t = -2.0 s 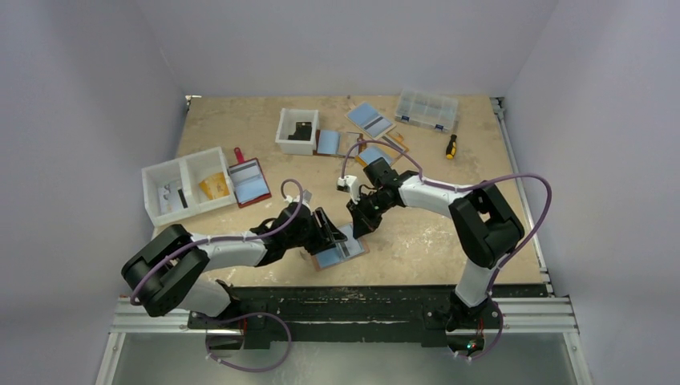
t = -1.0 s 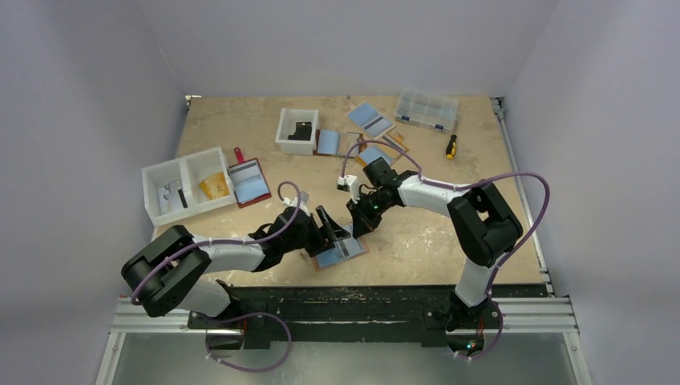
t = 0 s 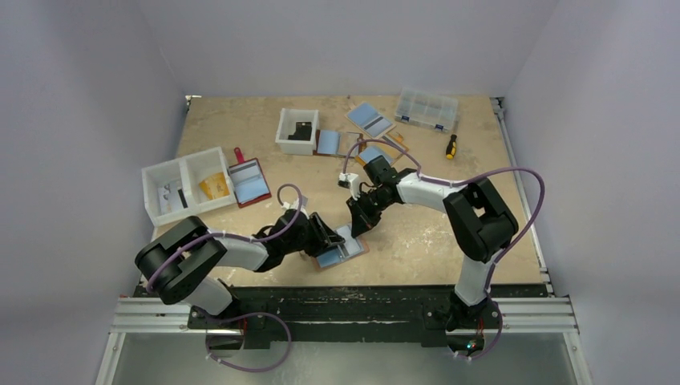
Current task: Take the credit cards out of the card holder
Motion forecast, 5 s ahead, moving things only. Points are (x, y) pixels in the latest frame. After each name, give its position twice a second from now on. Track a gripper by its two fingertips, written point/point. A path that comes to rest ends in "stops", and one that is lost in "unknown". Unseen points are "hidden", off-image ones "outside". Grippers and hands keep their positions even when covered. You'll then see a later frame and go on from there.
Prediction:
brown card holder with blue sleeves: (339, 249) (338, 251) (334, 253) (328, 255) (327, 254) stops
silver card with black stripe: (347, 246) (344, 248) (339, 250) (328, 252) (317, 254) (317, 230) (334, 209) (342, 207) (345, 204) (353, 185) (354, 182)
robot's left gripper: (338, 245)/(344, 240) (335, 247)/(338, 244) (332, 250)/(332, 249) (322, 252)/(323, 251) (309, 254)/(310, 254) (308, 233)/(309, 233) (328, 209)/(329, 209) (336, 206)/(337, 206) (306, 190)/(330, 190) (310, 194)/(312, 168) (343, 197)/(347, 167)
robot's right gripper: (351, 236)/(352, 236) (347, 238)/(348, 238) (346, 242)/(346, 242) (342, 245)/(344, 243) (340, 248)/(344, 241) (350, 235)/(352, 223) (354, 210)/(345, 186) (352, 209)/(348, 201) (354, 200)/(354, 199) (362, 182)/(362, 181) (363, 179)/(363, 179)

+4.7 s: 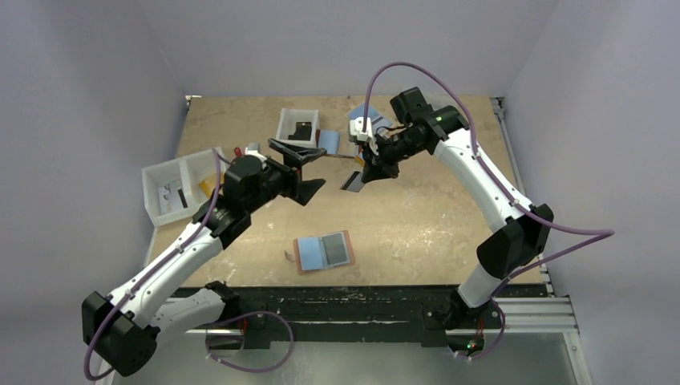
silver card with black stripe: (354, 182) (354, 183) (355, 183) (341, 187) (303, 191) (275, 191) hidden hidden hidden (172, 196) (172, 196)
robot's left gripper: (324, 181)/(325, 151) (347, 197)/(350, 168) (350, 188)/(351, 179) (348, 185)/(349, 183) (293, 195)/(294, 195) (254, 183)/(255, 184) (194, 184)/(195, 184) (162, 189)/(164, 188) (173, 188)/(174, 187) (152, 183)/(164, 175) (162, 191)/(184, 165)
robot's right gripper: (362, 179)/(362, 179) (363, 179)/(363, 179) (360, 186)/(360, 186) (362, 202)/(358, 180) (371, 225)/(366, 203) (370, 232)/(365, 212) (372, 233)/(366, 213) (377, 233)/(371, 213) stops

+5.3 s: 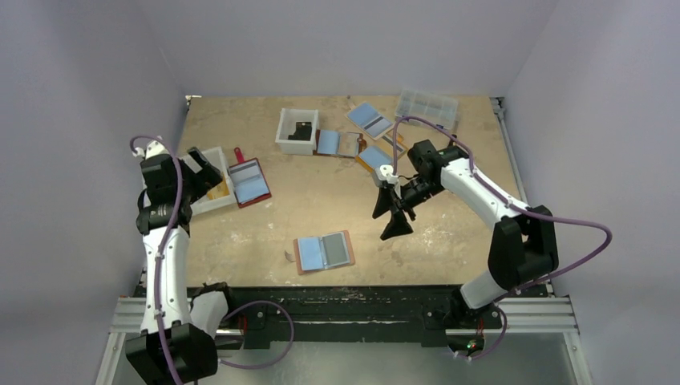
brown card holder with blue sleeves: (323, 252) (323, 252) (323, 252) (323, 252) (323, 252) (323, 252) (323, 252) (323, 252) (325, 252) (333, 247) (344, 233)
robot's left gripper: (190, 190)/(218, 170) (231, 193)/(256, 179) (260, 216)/(280, 206) (270, 223)/(289, 215) (279, 228)/(297, 221) (311, 242)/(334, 242) (334, 247)/(355, 250) (322, 247)/(344, 245) (328, 249)/(349, 247) (339, 244)/(351, 243) (345, 231)/(358, 230)
robot's right gripper: (381, 237)/(373, 217) (384, 230)/(378, 206) (387, 230)/(382, 204) (390, 229)/(387, 204) (388, 231)/(385, 207) (387, 232)/(384, 209) (390, 242)/(386, 219) (387, 240)/(384, 217) stops

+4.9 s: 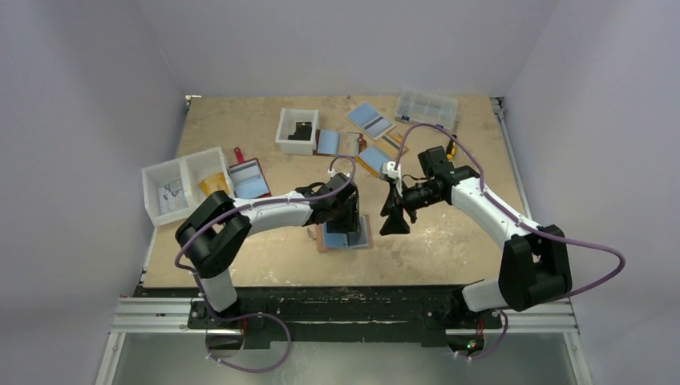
robot's left gripper: (347, 231)/(360, 230) (341, 232)/(344, 232) (341, 236)/(343, 236) (343, 235)/(345, 235) (343, 235)/(345, 235) (343, 234)/(348, 233) (335, 234)/(345, 229) (334, 236)/(343, 230) (335, 236)/(343, 230) (332, 235)/(333, 235) (338, 223)/(339, 223)
robot's right gripper: (380, 232)/(381, 214) (370, 223)/(371, 223) (367, 225)/(368, 225) (365, 226)/(365, 225) (360, 227)/(362, 226) (350, 233)/(353, 230) (347, 234)/(351, 232) (346, 235)/(350, 233) (346, 236)/(350, 233) (350, 236)/(354, 228) (381, 211)/(380, 192)

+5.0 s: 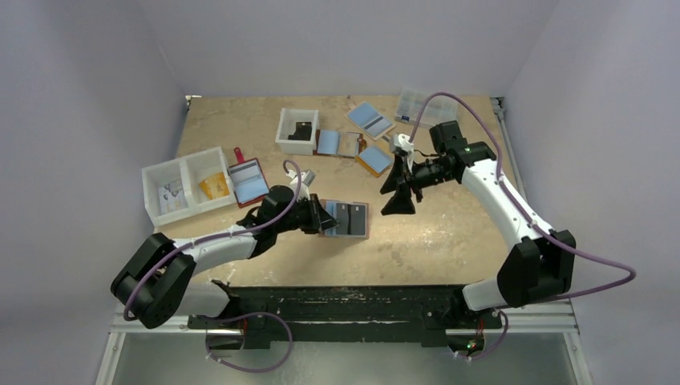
brown card holder with blue sleeves: (343, 219) (364, 215) (368, 212) (371, 210) (371, 210) (374, 209) (378, 207) (379, 208) (378, 209) (374, 209) (366, 213)
black credit card: (342, 219) (362, 215) (366, 212) (369, 210) (370, 210) (373, 209) (374, 208) (373, 209) (372, 209) (375, 208) (379, 207)
robot's left gripper: (339, 223)/(339, 223) (357, 219)/(358, 219) (361, 218)/(362, 218) (365, 216)/(365, 216) (367, 215)/(368, 215) (370, 213)/(370, 214) (370, 214)/(371, 214) (369, 214)/(370, 214) (367, 214)/(368, 214) (366, 214)/(368, 214) (357, 217)/(357, 217)
robot's right gripper: (381, 212)/(380, 192) (381, 242)/(378, 221) (377, 223)/(376, 211) (380, 217)/(380, 210) (381, 216)/(379, 212) stops

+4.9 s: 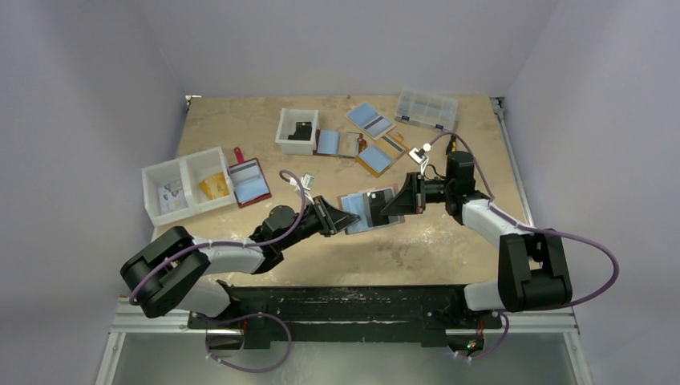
brown card holder with blue sleeves: (371, 210) (331, 241) (324, 240) (349, 229) stops
black credit card: (378, 207) (380, 207) (381, 208) (383, 208) (384, 207) (385, 207) (384, 203) (383, 196) (379, 188) (375, 183) (333, 157)
robot's left gripper: (358, 216)/(359, 216) (334, 237)/(335, 237) (329, 234)/(330, 233) (351, 218)/(352, 218) (330, 230)/(335, 229) (298, 206)/(325, 200) (323, 197)/(343, 196) (334, 181)/(351, 181) (358, 191)/(368, 190) (376, 194)/(377, 193) (319, 151)/(320, 151)
robot's right gripper: (382, 211)/(382, 211) (386, 210)/(386, 210) (388, 211)/(388, 211) (389, 211)/(389, 211) (390, 210)/(390, 210) (391, 210)/(391, 210) (391, 212)/(391, 211) (389, 199)/(389, 199) (386, 189)/(386, 189) (385, 191)/(385, 188) (387, 201)/(391, 188)

